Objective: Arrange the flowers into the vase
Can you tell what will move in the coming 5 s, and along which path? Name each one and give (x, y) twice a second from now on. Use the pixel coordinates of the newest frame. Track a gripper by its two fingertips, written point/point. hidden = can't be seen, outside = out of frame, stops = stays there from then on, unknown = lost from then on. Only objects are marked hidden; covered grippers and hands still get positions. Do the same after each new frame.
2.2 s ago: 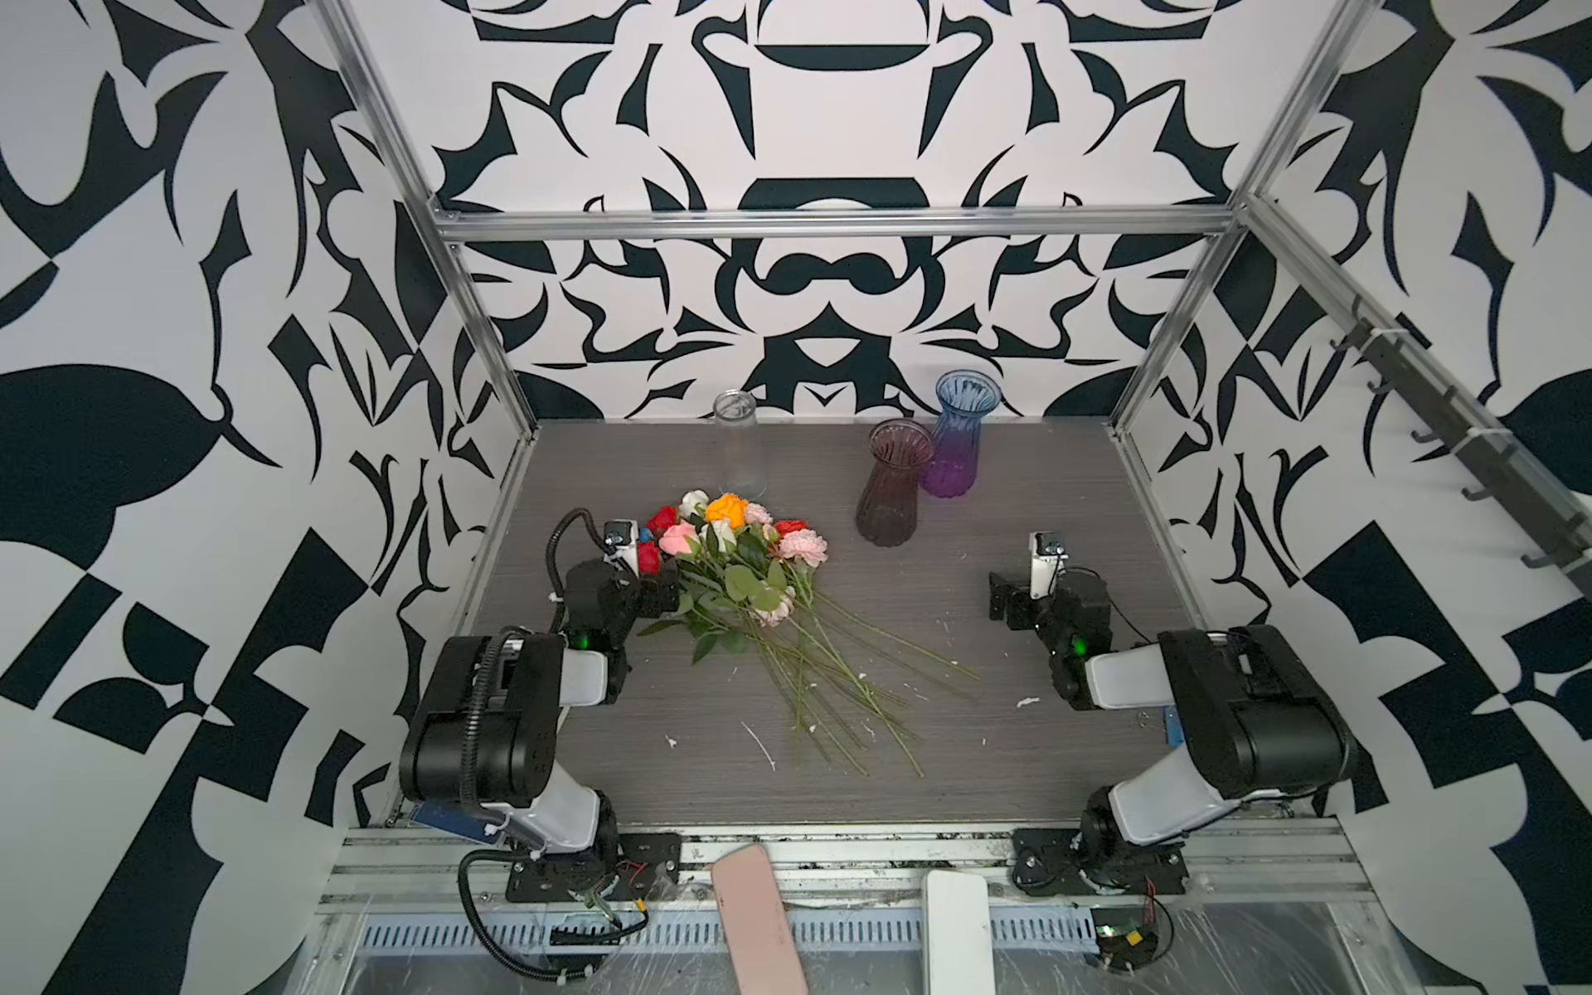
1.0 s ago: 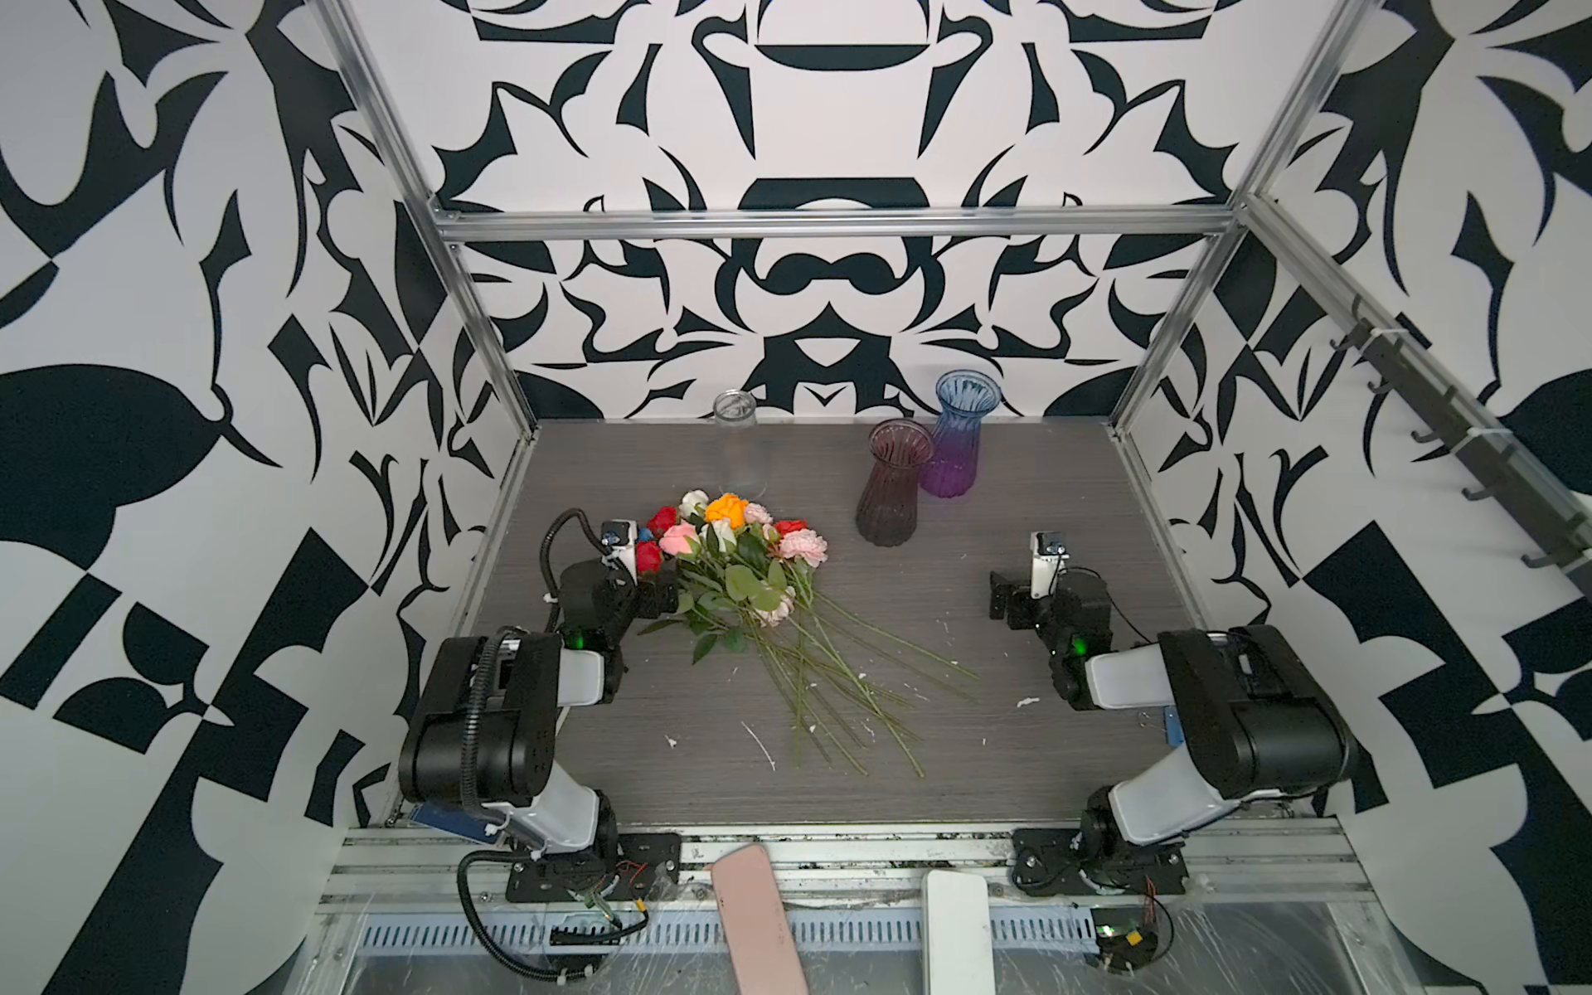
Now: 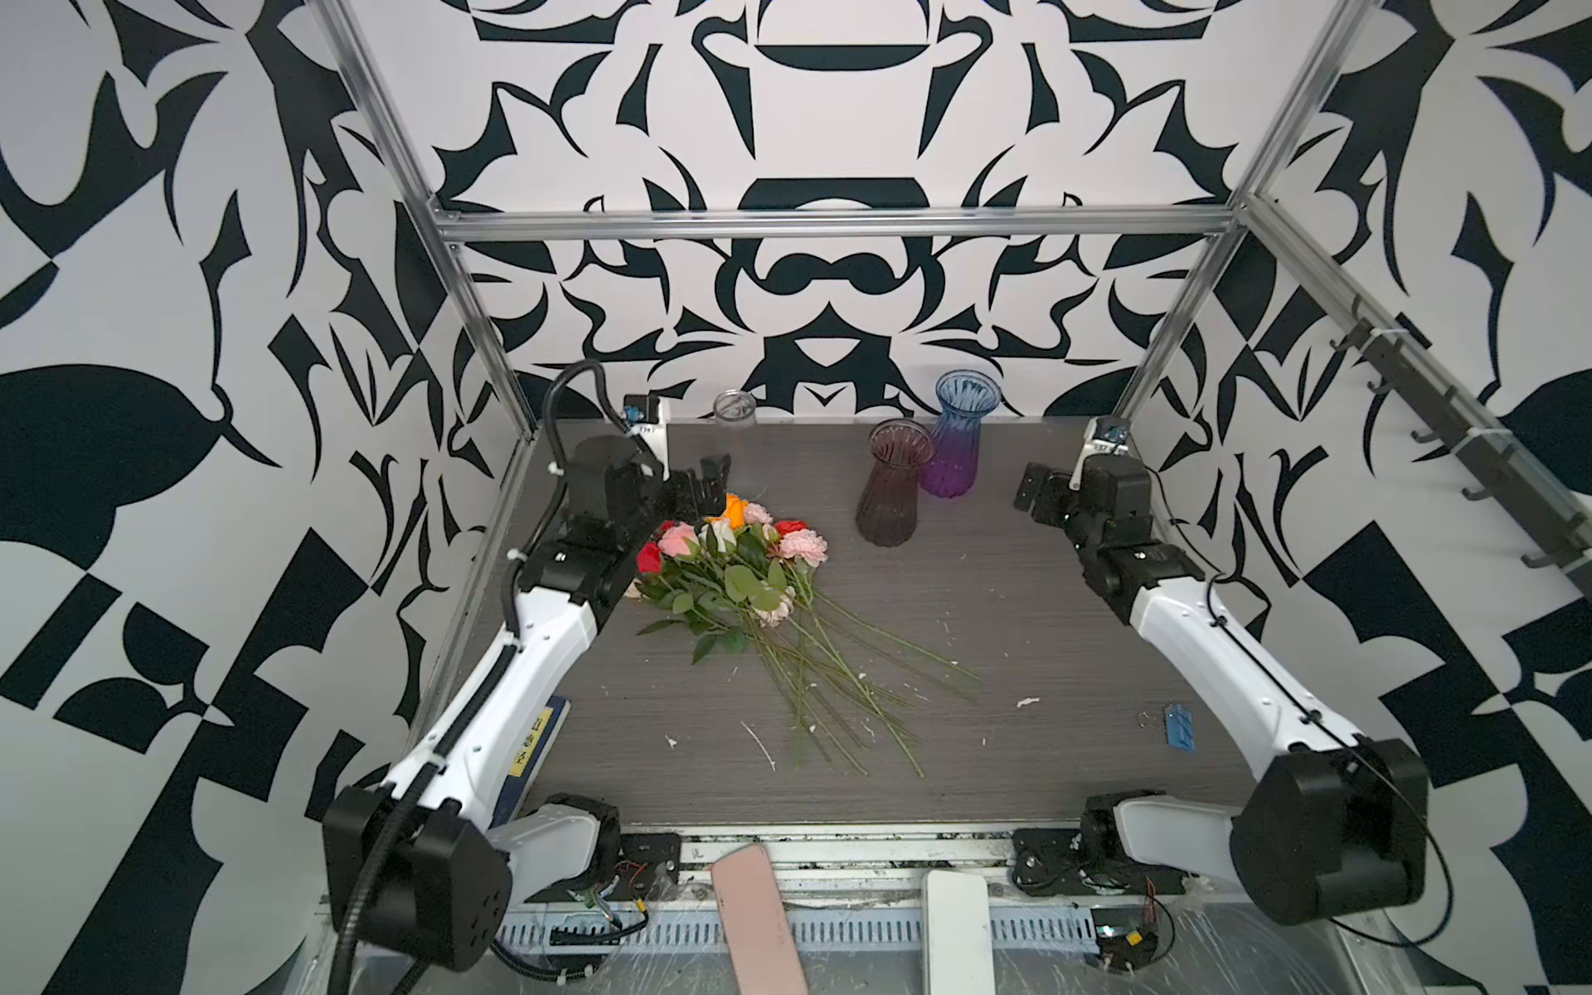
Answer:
clear glass vase: (736, 440) (736, 440) (736, 440) (736, 440) (744, 445) (772, 456) (780, 462) (799, 469) (813, 501) (828, 533) (803, 550)
robot's left gripper: (661, 454)/(726, 458) (647, 432)/(698, 404) (688, 400)/(715, 377) (717, 421)/(737, 408) (718, 419)/(730, 413) (718, 438)/(723, 436) (736, 437)/(739, 435) (754, 440)/(758, 438) (772, 497)/(777, 495) (789, 506)/(793, 504) (774, 512)/(778, 511)
robot's right gripper: (1028, 469)/(1094, 485) (999, 488)/(1051, 522) (997, 505)/(1048, 539) (996, 512)/(1048, 546) (990, 509)/(1041, 541) (981, 506)/(1031, 538) (976, 503)/(1025, 535) (975, 502)/(1022, 534) (974, 514)/(1022, 545) stops

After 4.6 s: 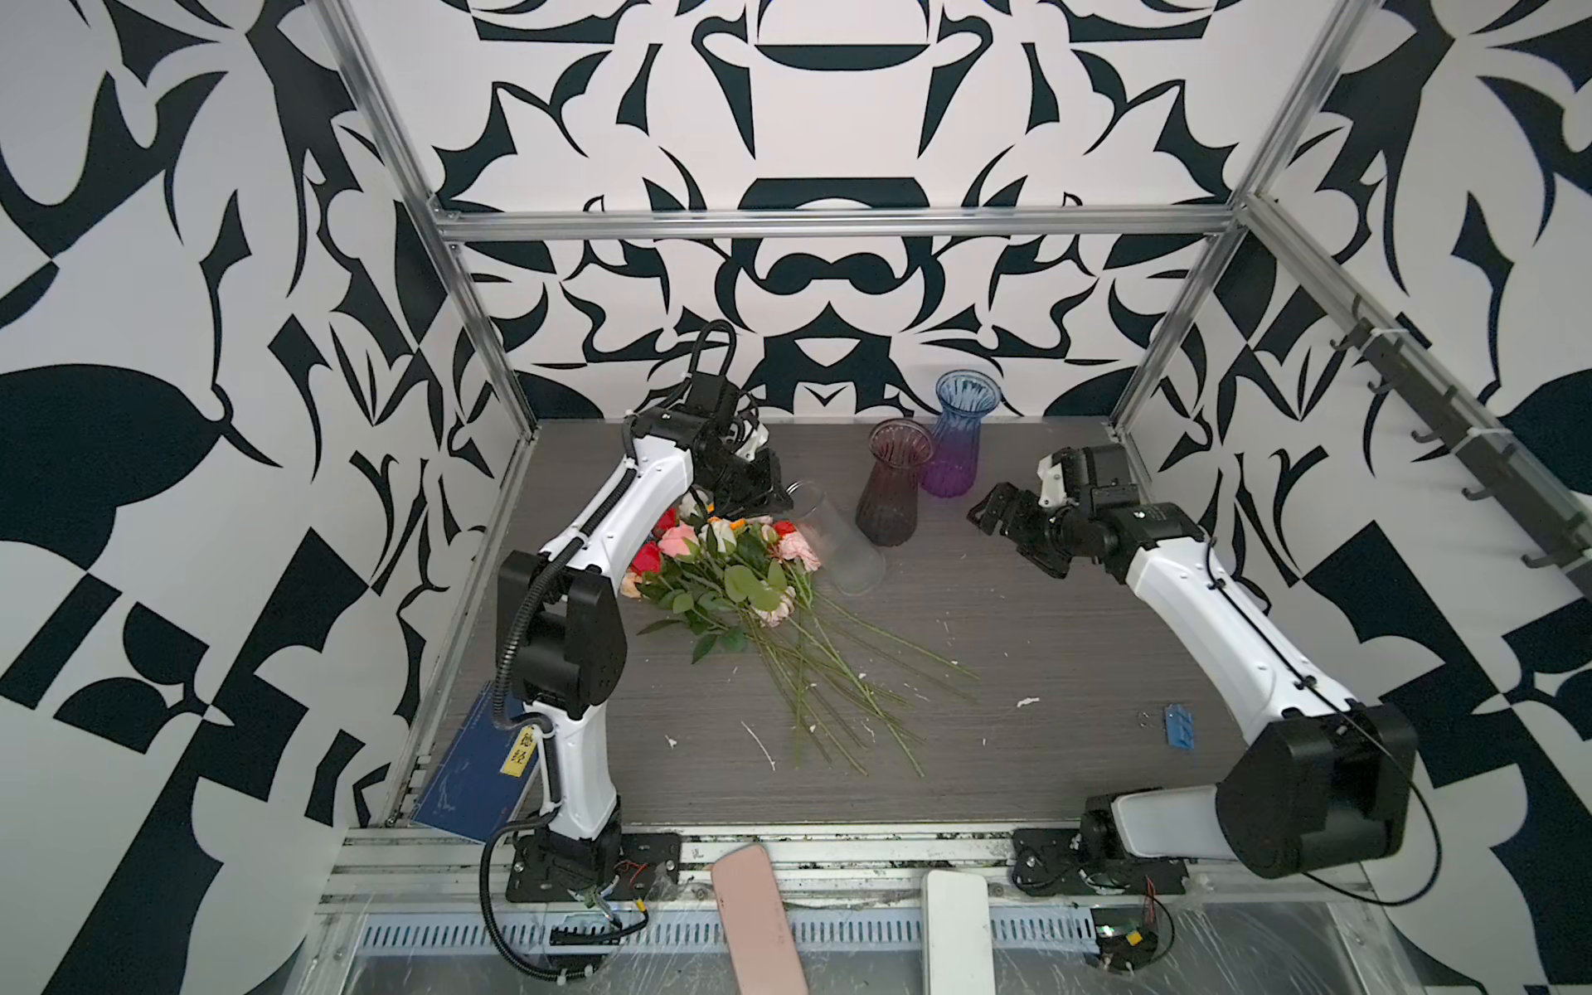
clear glass vase: (831, 540) (796, 552) (766, 562) (770, 559) (800, 554) stops
white rose: (769, 599) (740, 604) (713, 608) (699, 612) stops
pink rose: (736, 604) (710, 613) (686, 620) (672, 624) stops
bunch of mixed flowers: (754, 602) (722, 608) (693, 613) (677, 617) stops
pale pink peony: (803, 652) (783, 659) (762, 665) (746, 669) stops
robot's left gripper: (788, 507)/(792, 506) (768, 516)/(773, 515) (730, 525)/(735, 525) (750, 523)/(755, 524) (783, 512)/(788, 513) (778, 510)/(783, 511) (751, 495)/(813, 511) (686, 514)/(756, 501) (667, 579)/(724, 556) (696, 659)/(734, 625) (723, 651)/(749, 624)
robot's right gripper: (970, 515)/(1017, 546) (968, 520)/(1012, 552) (963, 521)/(1007, 553) (958, 524)/(1002, 556) (957, 522)/(1001, 553) (958, 523)/(1002, 553) (957, 523)/(1002, 554) (879, 567)/(928, 582) (847, 669)/(886, 670) (872, 686)/(909, 688) (871, 680)/(899, 683)

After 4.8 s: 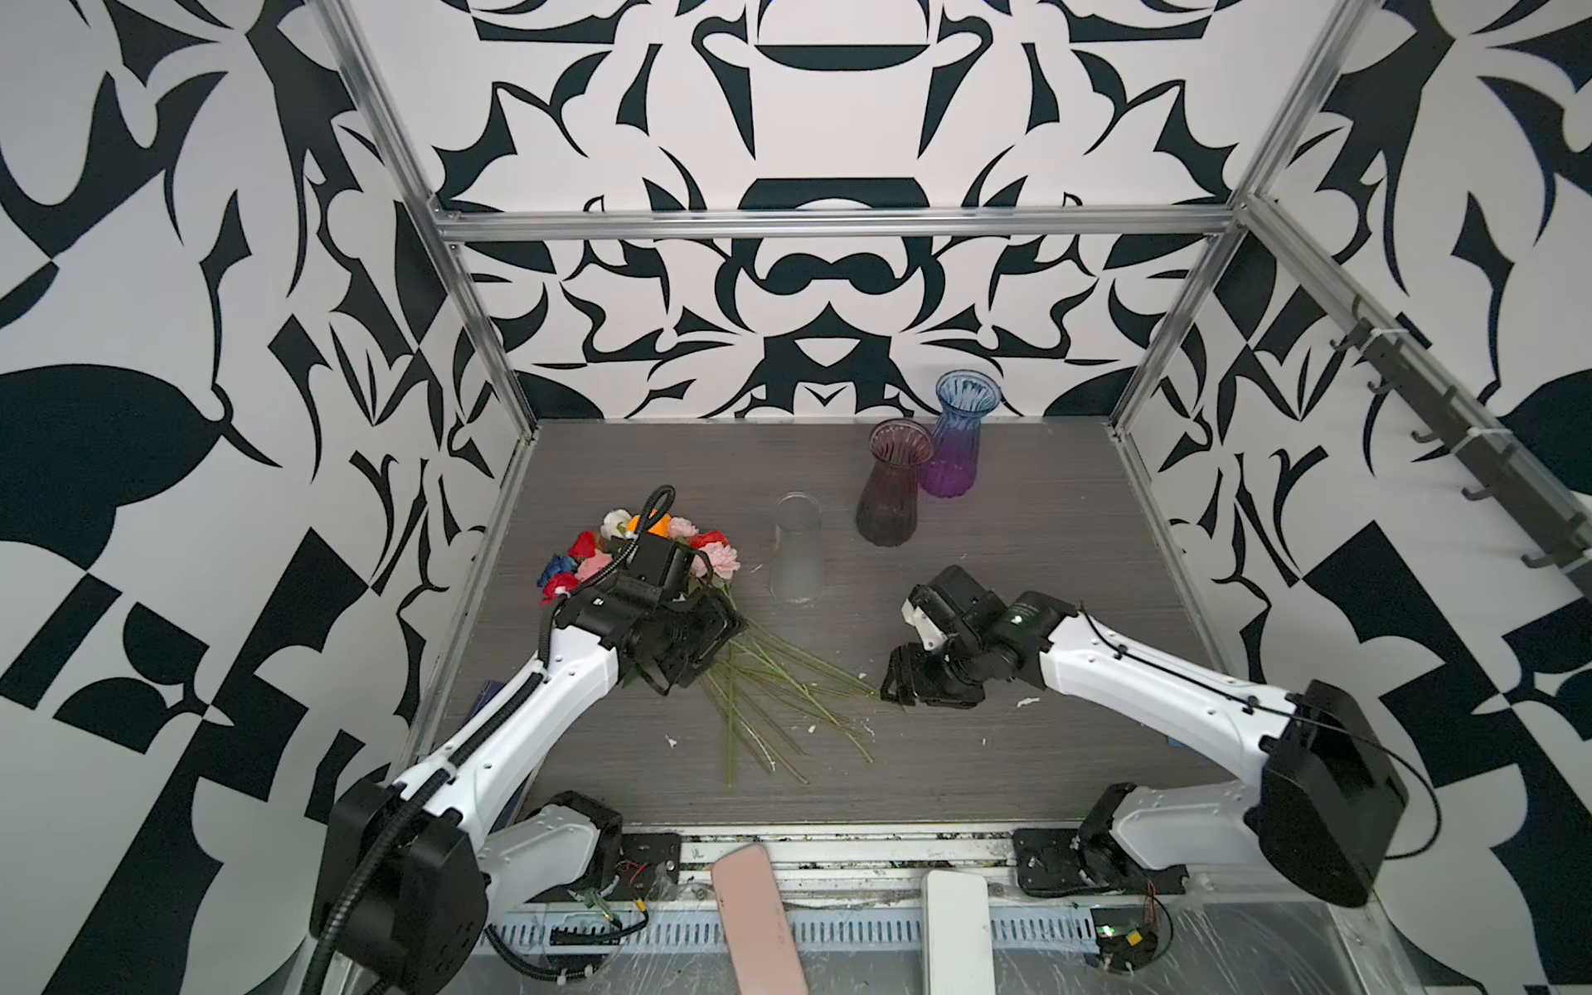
white rose: (699, 612) (699, 612) (699, 612) (699, 612) (699, 612) (699, 612) (699, 612) (698, 609) (687, 586) (659, 512) (586, 385)
robot's left gripper: (714, 659)/(747, 625) (724, 618)/(744, 598) (729, 617)/(742, 603) (732, 617)/(737, 612) (723, 630)/(736, 619) (720, 618)/(729, 609) (716, 631)/(725, 622) (714, 638)/(722, 630) (711, 598)/(714, 595) (700, 529)/(702, 526) (623, 383)/(626, 380)
robot's right gripper: (883, 694)/(919, 697) (851, 660)/(875, 664) (847, 659)/(872, 660) (848, 658)/(873, 660) (848, 656)/(873, 658) (843, 653)/(868, 656) (837, 650)/(861, 652) (838, 646)/(863, 649) (838, 645)/(863, 647) (833, 627)/(858, 629) (894, 561)/(919, 565)

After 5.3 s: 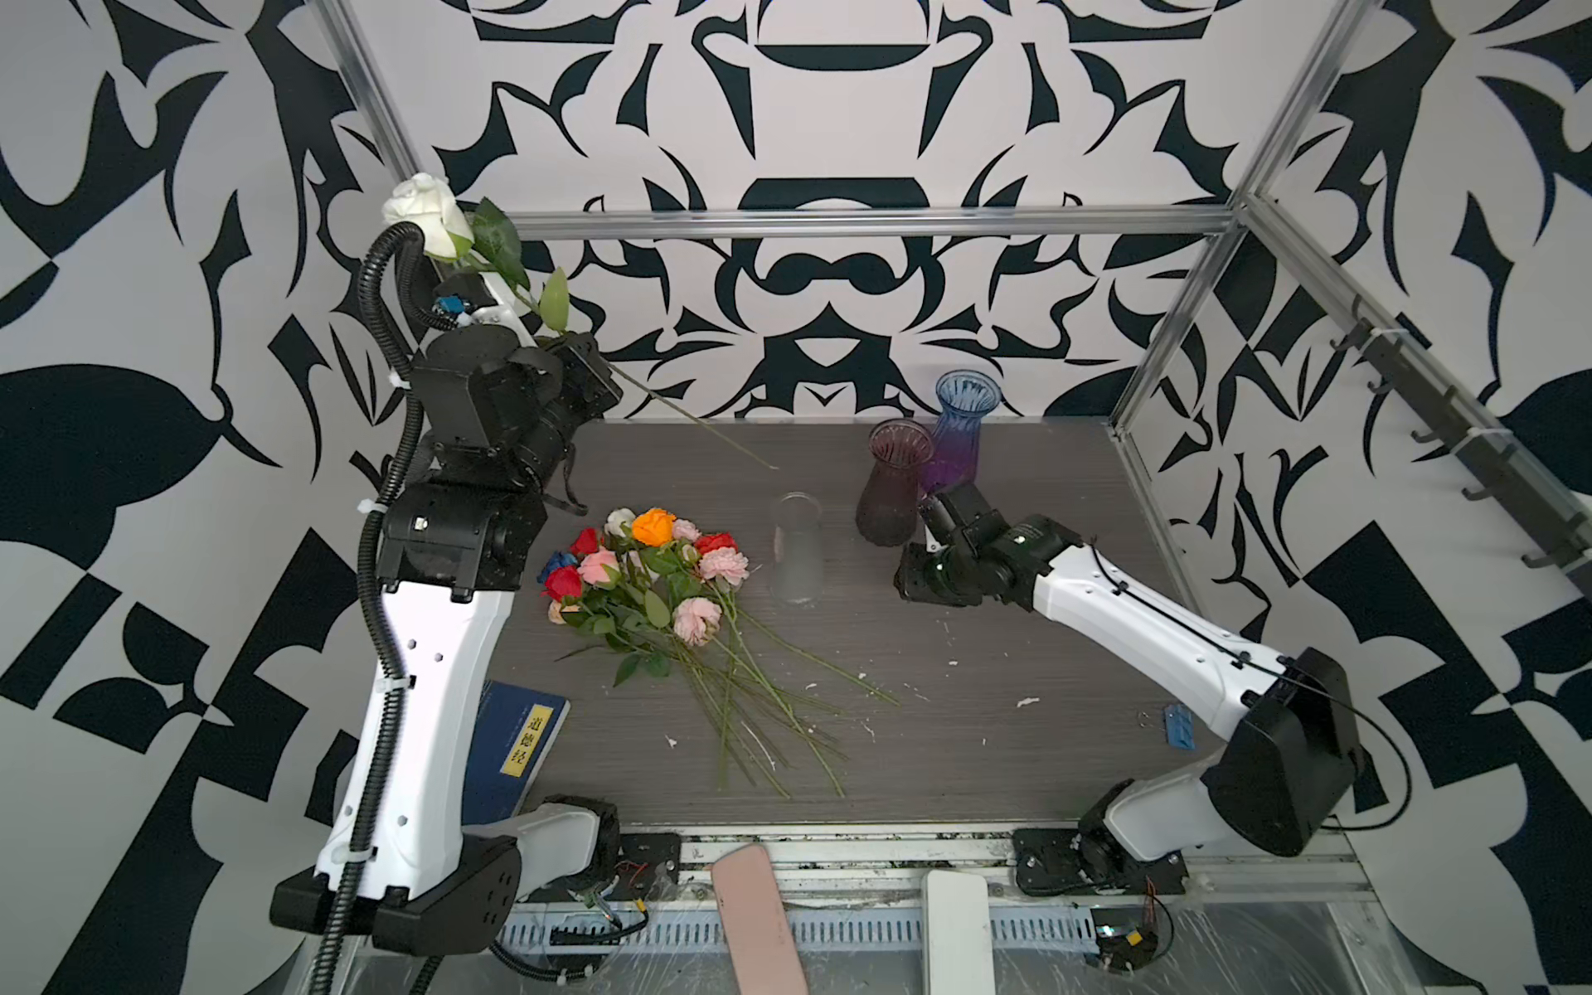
white rose: (535, 303) (597, 310) (655, 323) (752, 365) (823, 404) stops
robot's left gripper: (591, 342)/(595, 340) (633, 343)/(637, 342) (676, 351)/(680, 350) (737, 398)/(779, 401) (730, 440)/(778, 444) (672, 509)/(737, 485) (662, 619)/(712, 569) (666, 647)/(719, 599) (683, 639)/(730, 590) (703, 617)/(751, 575) (701, 612)/(749, 571)
robot's right gripper: (897, 580)/(922, 584) (908, 587)/(933, 591) (919, 590)/(944, 594) (926, 600)/(952, 605) (932, 613)/(958, 619) (892, 654)/(917, 660) (883, 723)/(908, 727) (790, 702)/(812, 697) (772, 706)/(793, 697) (759, 719)/(779, 711) (759, 715)/(768, 711)

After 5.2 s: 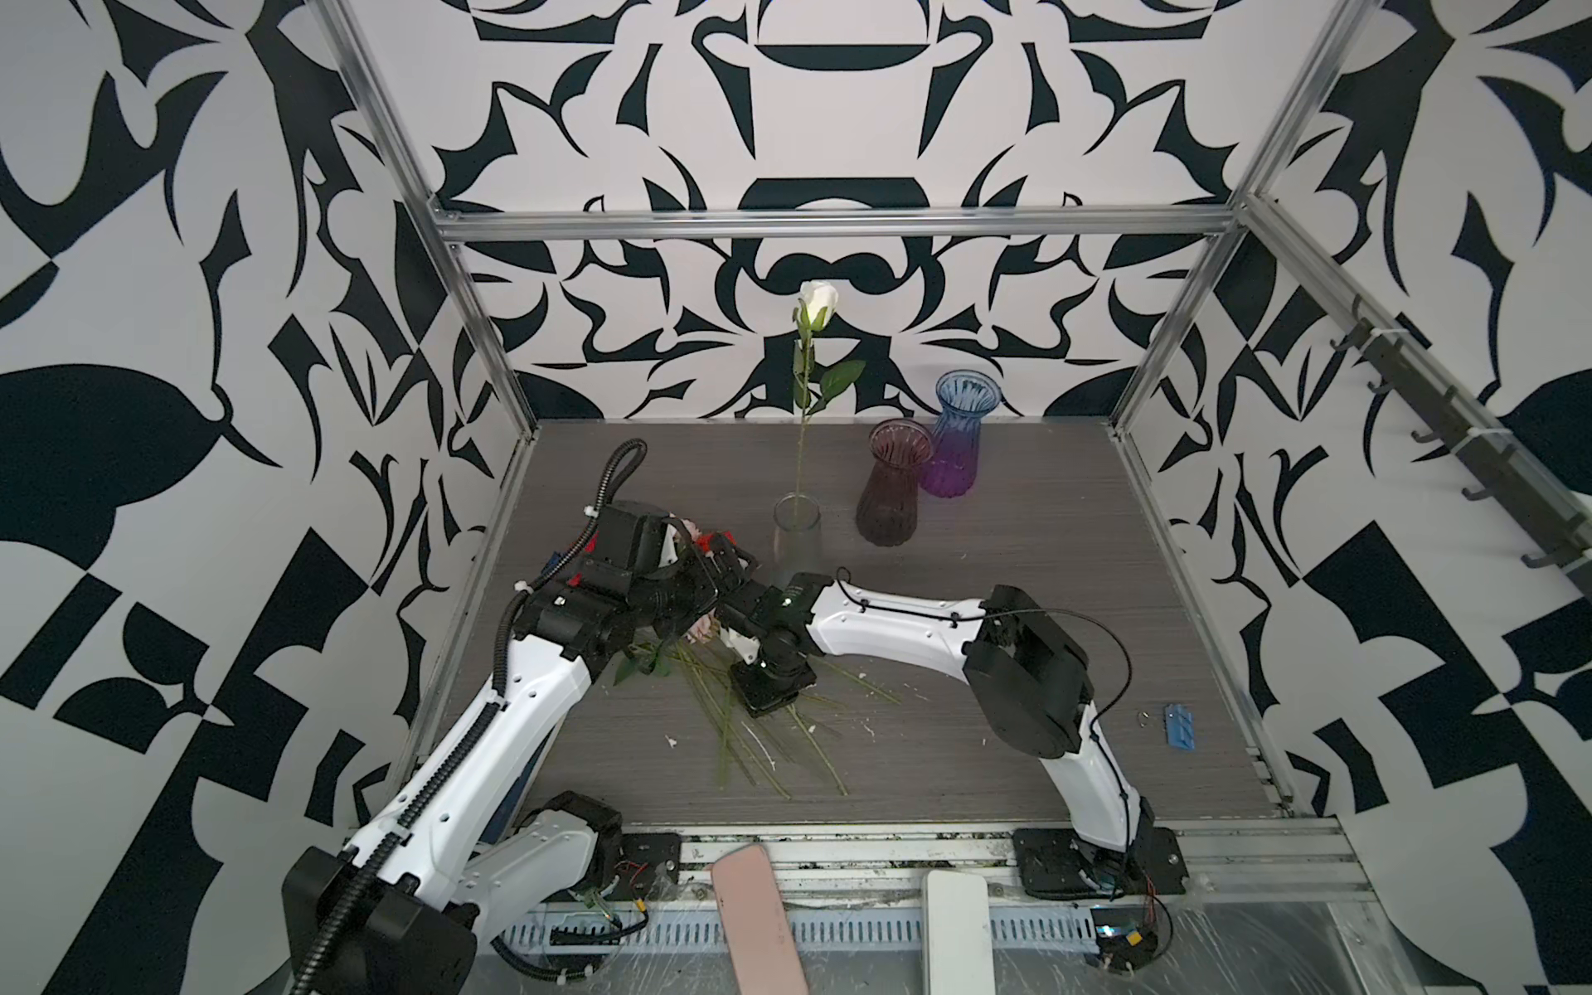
pink rose: (687, 597) (709, 551) (716, 535) (711, 532) (718, 512) (721, 486) (723, 458) (706, 371) (688, 307) (699, 326) (728, 362)
robot's left gripper: (707, 603)/(756, 563) (728, 549)/(763, 522) (696, 547)/(741, 521) (708, 559)/(734, 534) (726, 535)/(740, 518) (739, 517)/(741, 516) (738, 478)/(739, 477) (725, 395)/(726, 394) (696, 318)/(698, 317) (710, 348)/(711, 348) (764, 366)/(766, 366)
robot's right gripper: (753, 712)/(757, 710) (737, 690)/(739, 689) (768, 650)/(770, 650) (782, 642)/(784, 641) (775, 628)/(777, 628) (770, 621)/(772, 621) (809, 574)/(835, 569) (932, 538)/(959, 536) stops

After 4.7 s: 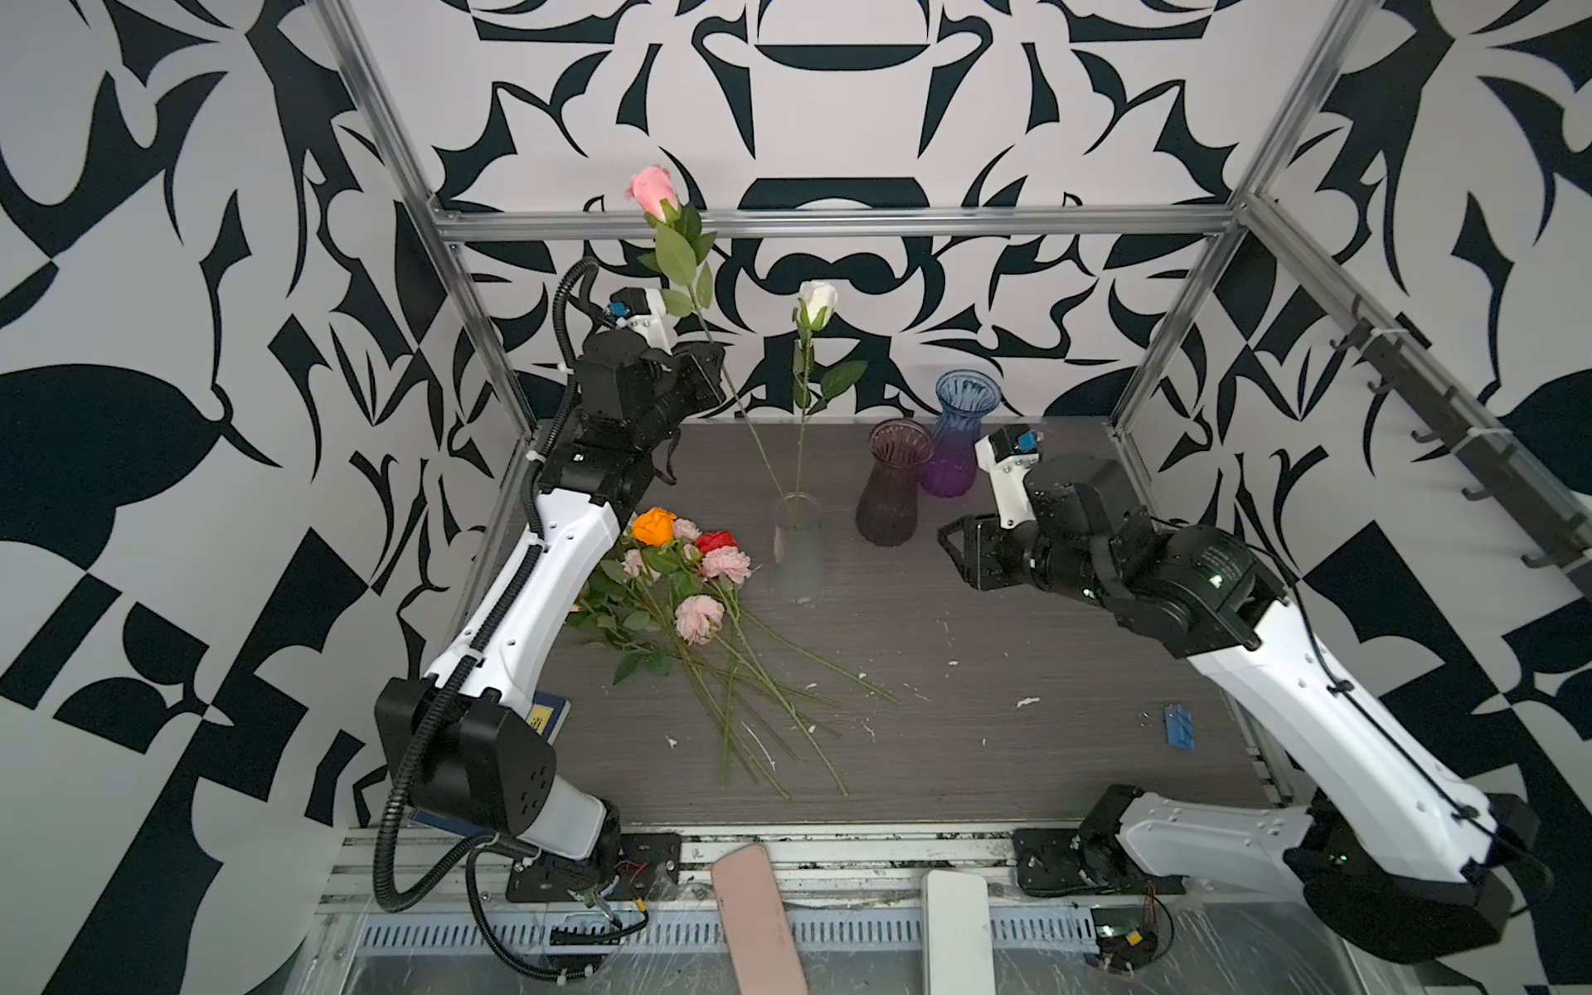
pink rose: (706, 328) (742, 384) (760, 419) stops
pale pink peony: (739, 674) (739, 674) (739, 674) (739, 674) (739, 674) (739, 674) (739, 674) (739, 674) (742, 673) (747, 663) (746, 631)
robot's left gripper: (722, 350)/(723, 350) (774, 383)/(778, 382) (739, 427)/(775, 420) (651, 503)/(694, 480) (633, 585)/(667, 551) (626, 596)/(664, 566) (631, 608)/(669, 577) (637, 604)/(674, 573) (644, 597)/(679, 566) stops
robot's right gripper: (938, 534)/(967, 531) (939, 536)/(967, 532) (929, 540)/(957, 536) (867, 573)/(893, 566) (798, 671)/(819, 663) (764, 697)/(784, 690) (793, 720)/(811, 714) (794, 729)/(811, 722) (801, 728)/(816, 722) (803, 718)/(806, 717) (795, 697)/(797, 696)

